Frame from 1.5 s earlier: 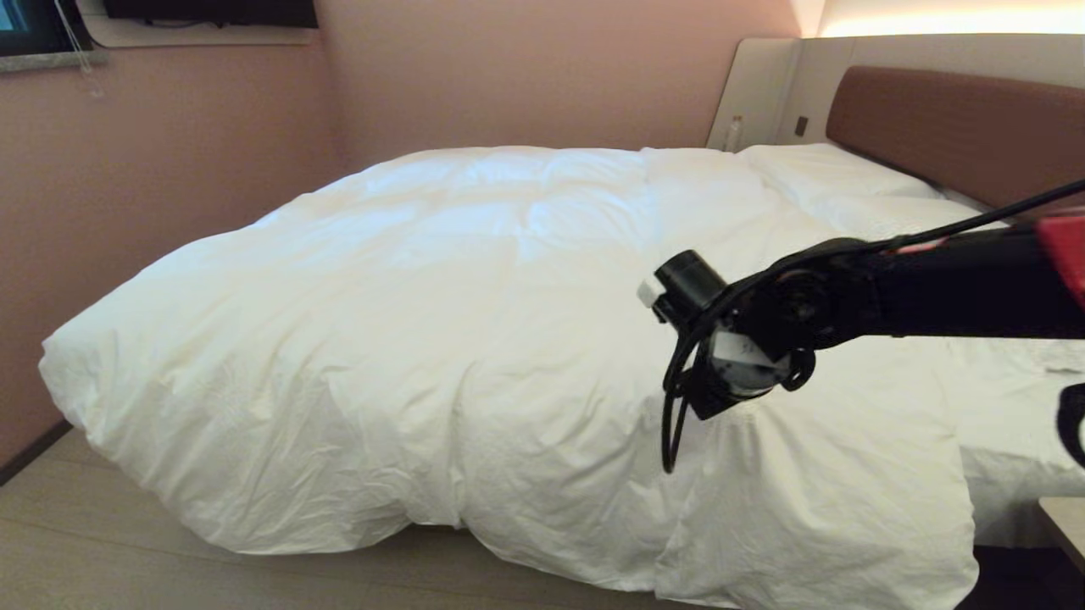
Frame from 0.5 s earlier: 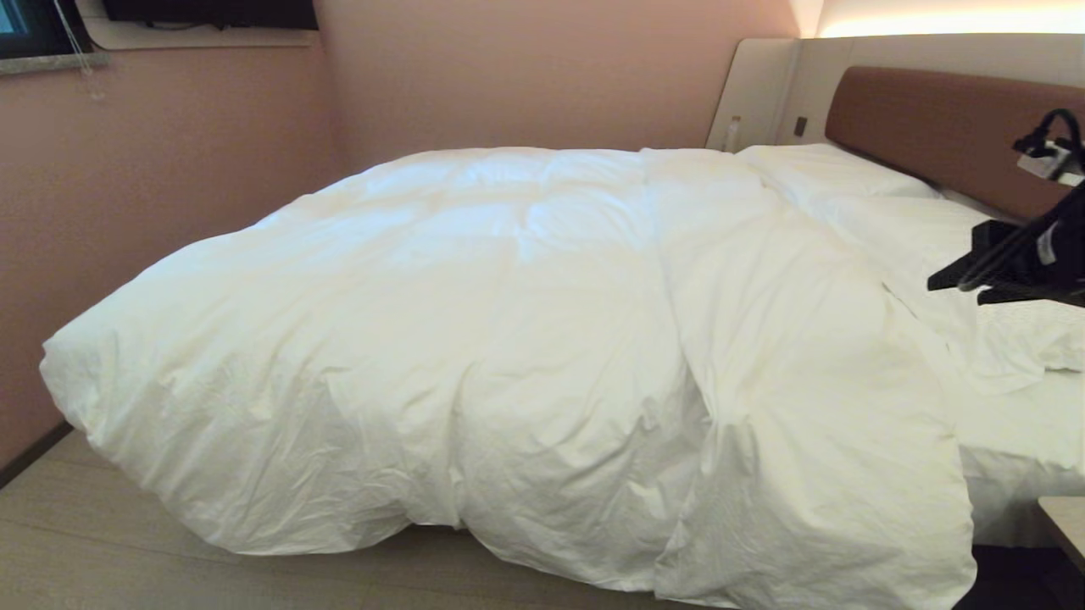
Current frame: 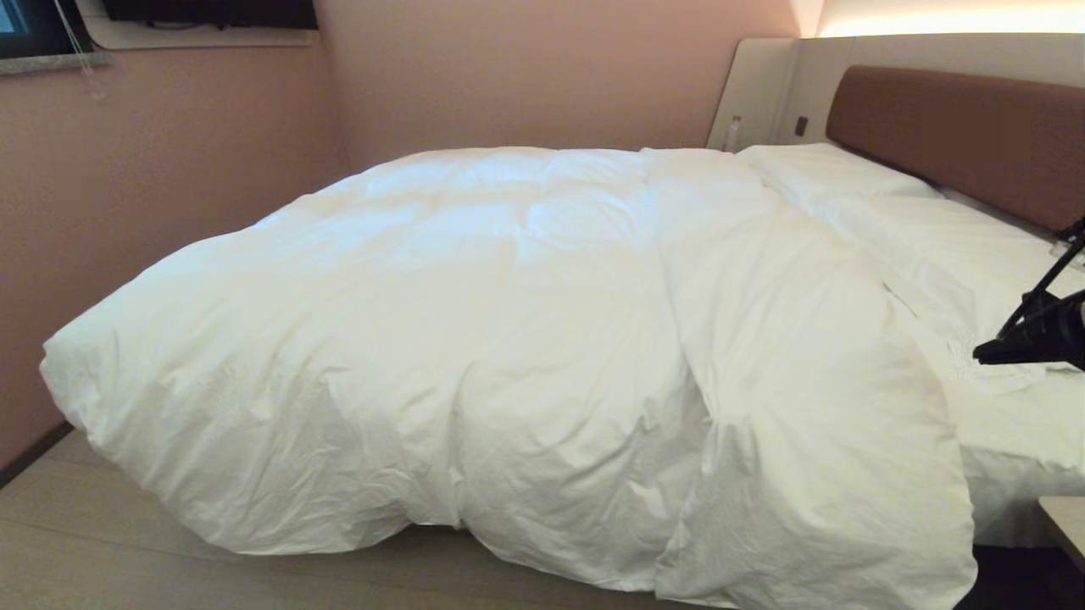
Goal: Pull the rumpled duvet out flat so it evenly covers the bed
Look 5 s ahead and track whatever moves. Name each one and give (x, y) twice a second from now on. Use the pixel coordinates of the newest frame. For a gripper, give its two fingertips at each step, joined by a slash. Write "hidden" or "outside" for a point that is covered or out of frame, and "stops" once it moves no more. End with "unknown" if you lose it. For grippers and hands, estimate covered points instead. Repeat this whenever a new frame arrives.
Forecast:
robot's right gripper: (1004, 359)/(1005, 360) (1027, 433)/(1027, 433) (1032, 468)/(1032, 468) (1063, 516)/(1063, 516) (1052, 535)/(1052, 535) (1036, 546)/(1036, 545) (1010, 547)/(1010, 547) (989, 542)/(989, 541) (997, 537)/(1001, 512) (998, 539)/(1003, 503) (974, 543)/(975, 501)

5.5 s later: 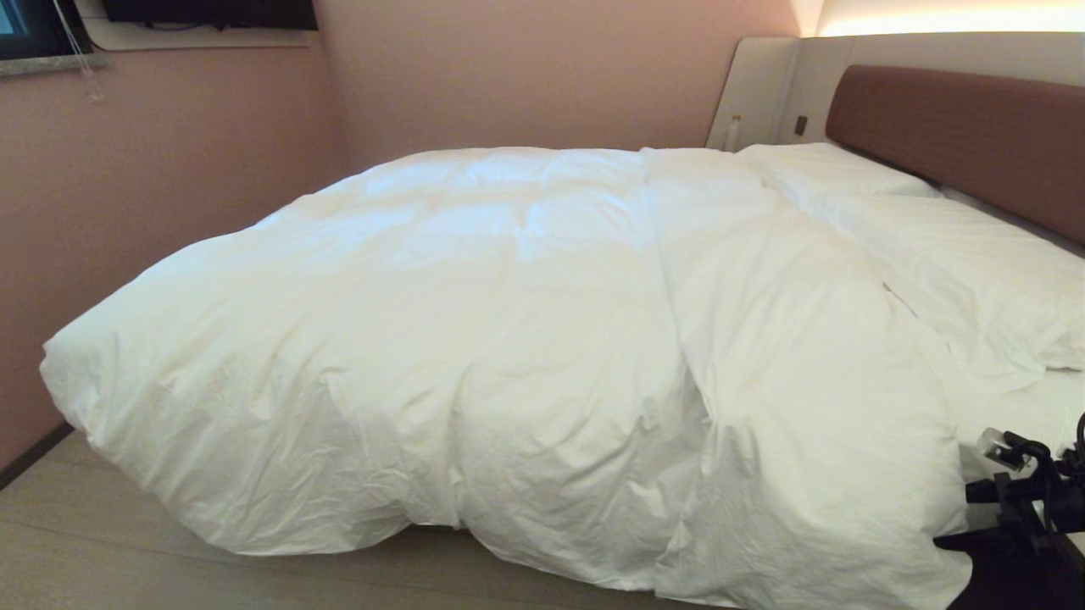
white duvet: (553, 354) (553, 354) (554, 355) (562, 358) (569, 361) (578, 364) (584, 367) (585, 370) (583, 370) (563, 362) (561, 361)
robot's right gripper: (949, 545)/(947, 502) (940, 560)/(934, 516) (939, 556)/(933, 527) (938, 540)/(938, 540) (987, 522)/(987, 521) (1071, 575)/(1070, 575) outside outside outside outside outside

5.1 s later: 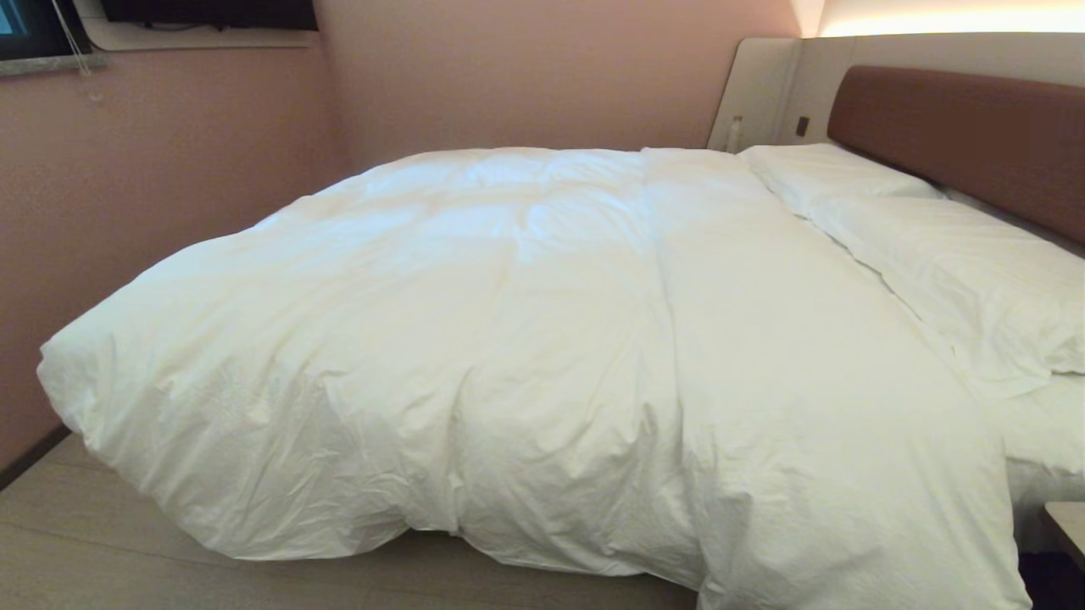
robot's right gripper: outside outside outside (1069, 476)/(1069, 476) outside outside outside stops

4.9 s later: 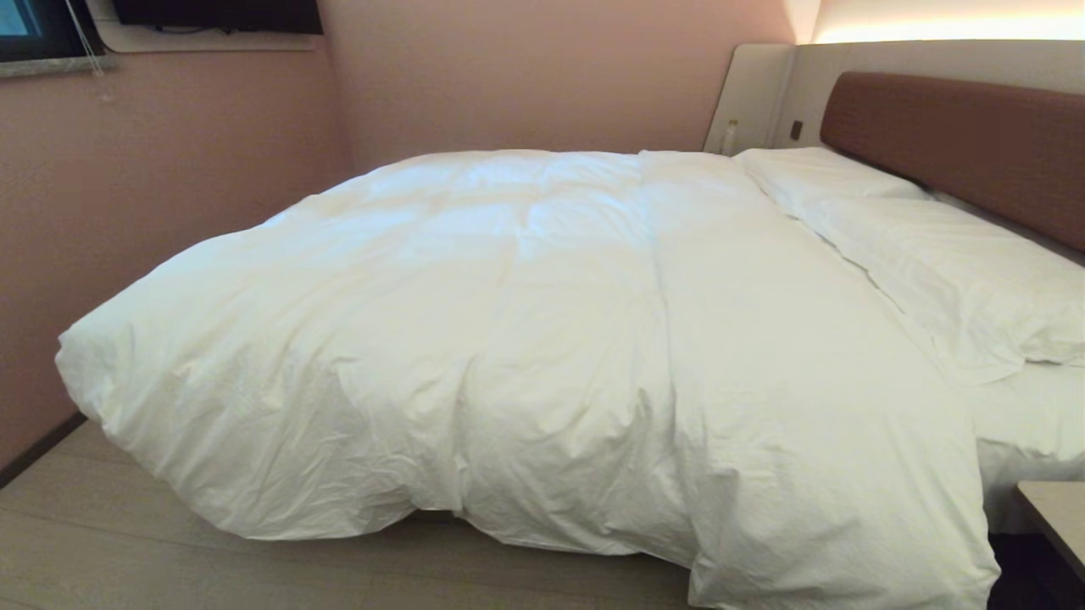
robot's right gripper: outside outside outside outside outside outside outside (1052, 322)/(1053, 322) (1023, 410)/(1024, 410) (1002, 426)/(1002, 426) (987, 444)/(988, 444)

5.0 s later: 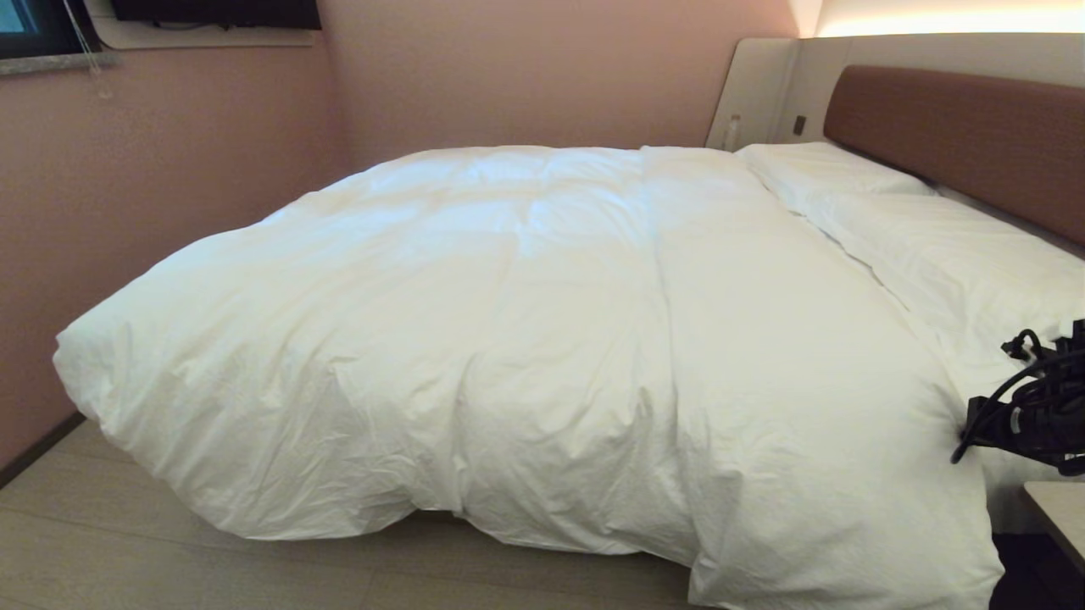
robot's right gripper: (987, 444)/(988, 444) (966, 443)/(966, 443) (955, 471)/(955, 471) (968, 484)/(968, 484) (1031, 435)/(1031, 435) (970, 448)/(970, 448) (950, 466)/(950, 466) (946, 482)/(946, 482) (953, 510)/(954, 510) (942, 531)/(942, 531) (943, 550)/(944, 550)

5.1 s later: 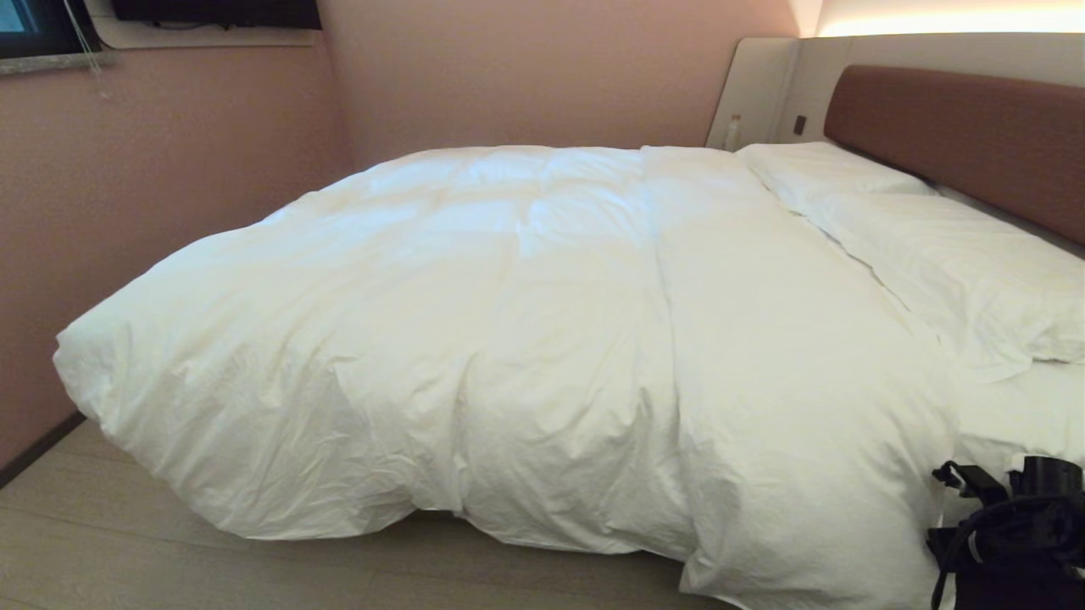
robot's right gripper: (947, 554)/(947, 554) (994, 547)/(995, 547) (933, 500)/(934, 500) (902, 549)/(902, 549) (902, 545)/(902, 545) (903, 551)/(904, 551) (905, 547)/(906, 547) (956, 570)/(956, 570) (1044, 396)/(1045, 396) outside outside

